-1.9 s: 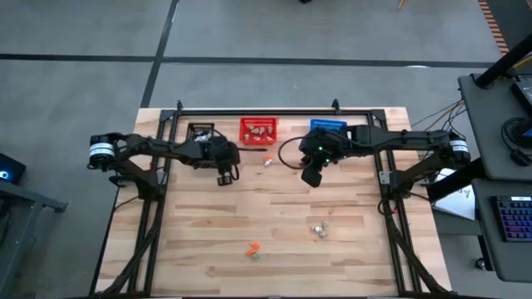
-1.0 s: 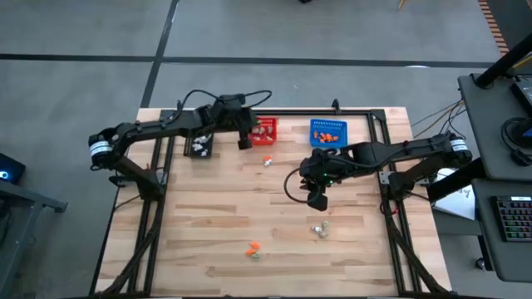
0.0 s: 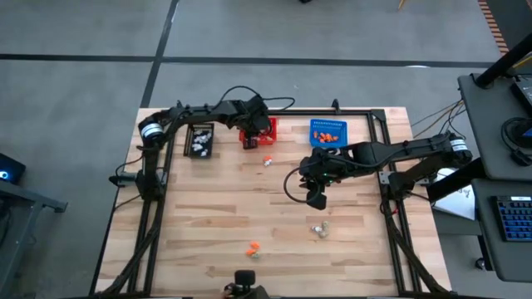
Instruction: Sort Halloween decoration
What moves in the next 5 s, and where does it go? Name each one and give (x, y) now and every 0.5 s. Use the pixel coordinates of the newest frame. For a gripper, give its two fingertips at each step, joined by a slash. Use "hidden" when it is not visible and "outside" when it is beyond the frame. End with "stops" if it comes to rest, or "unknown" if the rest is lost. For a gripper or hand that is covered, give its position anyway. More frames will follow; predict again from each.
robot's left gripper: (256, 130)/(256, 132) (255, 129)/(255, 133) (258, 124)/(260, 130) (256, 144)/(257, 150) (240, 152)/(241, 159) (239, 154)/(240, 160) (239, 154)/(240, 160) (239, 153)/(240, 159) (239, 152)/(240, 159) stops
robot's right gripper: (301, 186)/(302, 182) (300, 186)/(301, 182) (300, 186)/(301, 183) (305, 209)/(306, 206) (324, 223)/(325, 220) (333, 193)/(335, 191) (319, 169)/(323, 165) (317, 167)/(322, 163) (318, 165)/(323, 162) (318, 165)/(319, 164) (288, 160)/(288, 160)

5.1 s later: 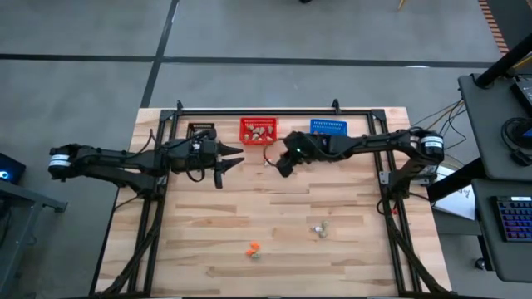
robot's left gripper: (243, 151)/(244, 158) (243, 151)/(244, 158) (243, 152)/(244, 158) (243, 152)/(244, 158) (244, 155)/(245, 161) (256, 163)/(258, 168) (265, 166)/(267, 171) (267, 164)/(270, 168) stops
robot's right gripper: (283, 156)/(283, 156) (295, 130)/(295, 130) (335, 128)/(336, 128) (332, 131)/(334, 129) (328, 128)/(331, 126) (306, 143)/(309, 141) (298, 165)/(300, 162) stops

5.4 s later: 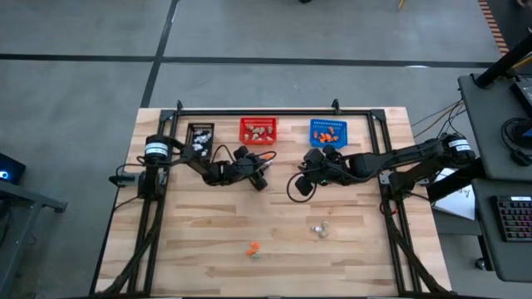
white ghost decoration: (268, 163) (268, 163) (267, 164) (244, 151) (201, 133) hidden hidden hidden hidden (204, 137) (204, 137)
robot's left gripper: (264, 160)/(267, 165) (265, 164)/(265, 164) (267, 168)/(267, 168) (245, 152)/(245, 152) (199, 136)/(199, 136) (197, 144)/(197, 144) (192, 143)/(196, 146) (211, 139)/(216, 143) (243, 152)/(245, 157) (262, 160)/(263, 165) (266, 156)/(268, 161)
robot's right gripper: (299, 167)/(302, 165) (299, 171)/(301, 168) (299, 175)/(301, 172) (291, 171)/(293, 169) (291, 173)/(293, 170) (291, 173)/(294, 170) (291, 173)/(294, 170) (291, 183)/(292, 180) (305, 184)/(307, 181) (310, 184)/(312, 181) (310, 181)/(311, 178)

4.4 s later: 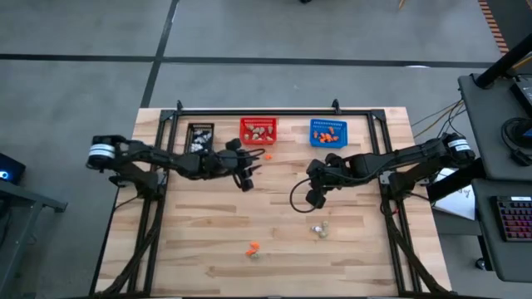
orange pumpkin decoration: (268, 158) (268, 158) (268, 158) (268, 158) (268, 158) (268, 158) (272, 160) (271, 164) (269, 171) (270, 179) (270, 187)
robot's left gripper: (259, 159)/(260, 165) (265, 157)/(267, 162) (265, 153)/(268, 161) (267, 155)/(270, 164) (266, 155)/(269, 162) (266, 157)/(267, 158) (269, 159)/(269, 159) (273, 162)/(273, 162) (260, 177)/(260, 177) (265, 183)/(265, 183) (268, 186)/(268, 186)
robot's right gripper: (310, 184)/(312, 181) (310, 182)/(311, 179) (309, 181)/(311, 178) (309, 181)/(311, 178) (308, 181)/(310, 178) (307, 181)/(309, 178) (306, 181)/(307, 178) (287, 180)/(287, 178) (275, 190)/(275, 187) (271, 193)/(270, 183) (270, 192)/(269, 184)

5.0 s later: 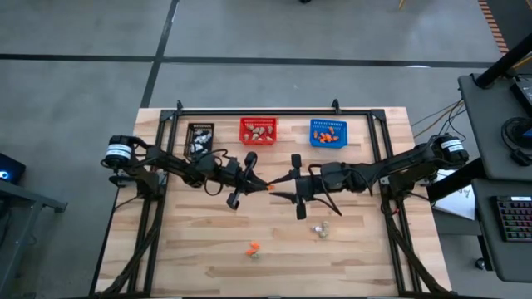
orange pumpkin decoration: (270, 187) hidden hidden hidden hidden hidden hidden hidden hidden hidden (332, 135)
robot's left gripper: (268, 186)/(268, 186) (268, 187)/(268, 188) (271, 178)/(268, 187) (272, 178)/(269, 188) (272, 178)/(269, 187) (272, 177)/(269, 187) (272, 176)/(270, 185) (272, 175)/(270, 184) (272, 175)/(271, 184) (259, 167)/(260, 176) (240, 155)/(243, 163)
robot's right gripper: (270, 192)/(269, 184) (270, 188)/(270, 188) (272, 175)/(272, 174) (312, 130)/(313, 129) (327, 130)/(327, 130) (330, 135)/(331, 134) (329, 136)/(331, 133) (328, 132)/(330, 130) (319, 132)/(321, 130) (304, 158)/(306, 156) (304, 206)/(306, 203)

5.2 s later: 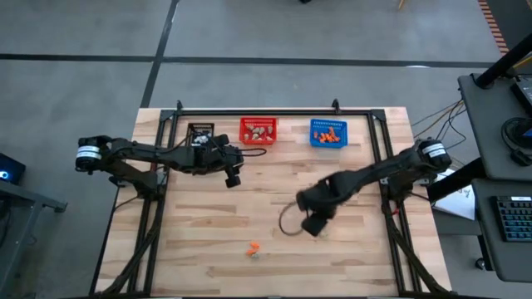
robot's left gripper: (240, 154)/(242, 163) (240, 155)/(242, 163) (240, 155)/(242, 163) (240, 155)/(242, 163) (240, 155)/(242, 163) (240, 155)/(242, 163) (240, 155)/(242, 163) (240, 154)/(243, 163) (242, 154)/(244, 162) (242, 161)/(245, 170) (241, 173)/(243, 184)
robot's right gripper: (316, 224)/(319, 221) (333, 229)/(336, 227) (328, 231)/(331, 229) (320, 230)/(326, 227) (321, 229)/(328, 227) (324, 227)/(331, 225) (327, 226)/(334, 223) (328, 225)/(331, 224) (321, 210)/(323, 209) (295, 177)/(296, 176) (264, 131)/(265, 130)

